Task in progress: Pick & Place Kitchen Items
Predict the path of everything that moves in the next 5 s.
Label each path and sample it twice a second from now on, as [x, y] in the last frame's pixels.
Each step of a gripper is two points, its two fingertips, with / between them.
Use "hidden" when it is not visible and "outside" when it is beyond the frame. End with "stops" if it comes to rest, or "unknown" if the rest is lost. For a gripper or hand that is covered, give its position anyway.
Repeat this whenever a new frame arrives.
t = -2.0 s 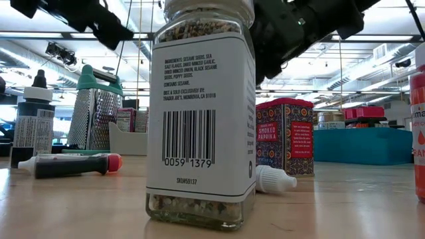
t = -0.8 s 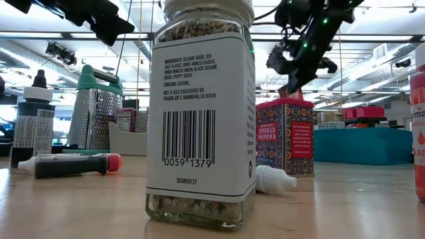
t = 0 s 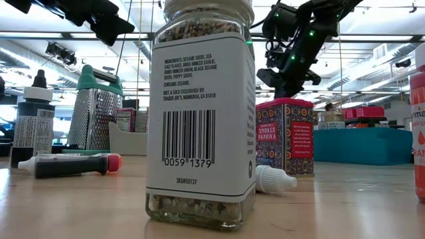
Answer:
robot's left gripper: [134, 29]/[118, 11] [134, 28]/[118, 12] outside outside outside outside [30, 17]/outside outside outside outside [59, 1]/outside
robot's right gripper: [275, 106]/[276, 105] [272, 105]/[275, 104] [234, 69]/[241, 71] [227, 63]/[233, 67] [225, 63]/[232, 67] [225, 63]/[232, 67] [228, 70]/[235, 74] [230, 74]/[236, 77] [230, 74]/[237, 78] [232, 77]/[239, 81] [220, 57]/[223, 64]

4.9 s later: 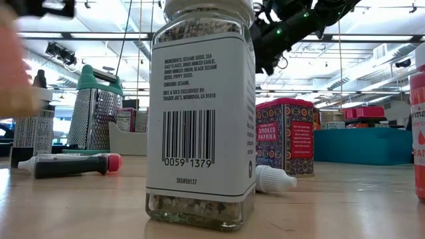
orange spice bottle: [8, 60] [148, 35] hidden hidden hidden hidden hidden [309, 119] [312, 128] [312, 134] [313, 135]
beige spice jar with white label: [332, 133] [332, 133] [332, 133] [332, 133] [332, 133] [332, 133] [332, 133] [332, 133] [336, 132] [354, 131] [377, 133]
robot's left gripper: [20, 6]/outside [158, 12]/[136, 5] [198, 38]/[192, 34] [204, 34]/[205, 25] [204, 38]/[205, 28] [188, 36]/[198, 34] outside [164, 17]/[167, 15] [168, 12]/[170, 7] stops
robot's right gripper: [225, 68]/[229, 74] [214, 17]/[211, 27] [201, 44]/[202, 54] [192, 57]/[197, 62] [193, 58]/[196, 64] [214, 75]/[224, 77] [288, 68]/[299, 66] [291, 103]/[302, 102] [301, 125]/[312, 125] [292, 126]/[307, 125] [285, 114]/[298, 115]

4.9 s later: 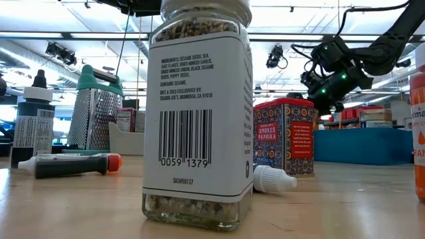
smoked paprika tin: [283, 137] [283, 137] [283, 137] [283, 137] [283, 137] [275, 138] [263, 138] [253, 138] [255, 138] [257, 139] [259, 139]
robot's right gripper: [287, 119]/[302, 119] [267, 70]/[277, 74] [267, 34]/[262, 48] [272, 43]/[265, 64] [264, 26]/[270, 55] [262, 79]/[283, 108] [251, 98]/[262, 122] [242, 107]/[252, 119] [236, 70]/[236, 84] [244, 79]/[249, 98] [246, 107]/[253, 116]

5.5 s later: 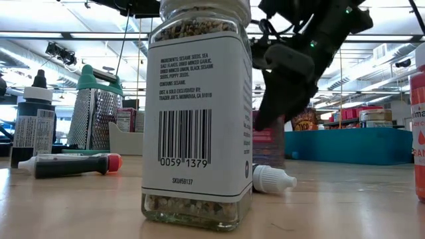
smoked paprika tin: [263, 139] [264, 136] [279, 118] [322, 88] [332, 108] [331, 125] [331, 134] hidden hidden hidden hidden
robot's right gripper: [254, 127]/[263, 132] [263, 138]/[270, 142] [284, 115]/[294, 120] [328, 90]/[340, 91] [332, 110]/[345, 106] [328, 127]/[340, 121] [324, 132]/[337, 125] [325, 133]/[338, 126] [325, 134]/[337, 127] [305, 108]/[318, 108] [319, 57]/[322, 70]

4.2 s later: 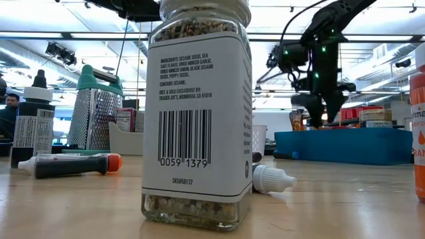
robot's right gripper: [316, 128]/[329, 123] [302, 89]/[314, 92] [345, 32]/[337, 53] outside/[360, 15] outside/[369, 26] outside outside outside outside outside outside

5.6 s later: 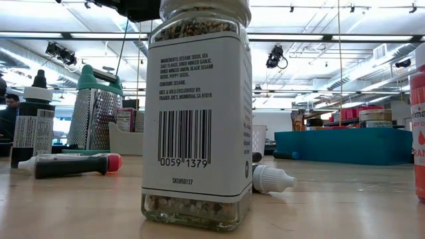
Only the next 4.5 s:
green herb jar: hidden hidden hidden hidden [346, 96] [349, 119] [353, 132] stops
robot's right gripper: outside outside outside [406, 74]/[379, 75] [355, 83]/[351, 81] [347, 120]/[348, 116] [339, 126]/[340, 122] [294, 81]/[299, 82] [258, 50]/[259, 55] [260, 35]/[248, 44]

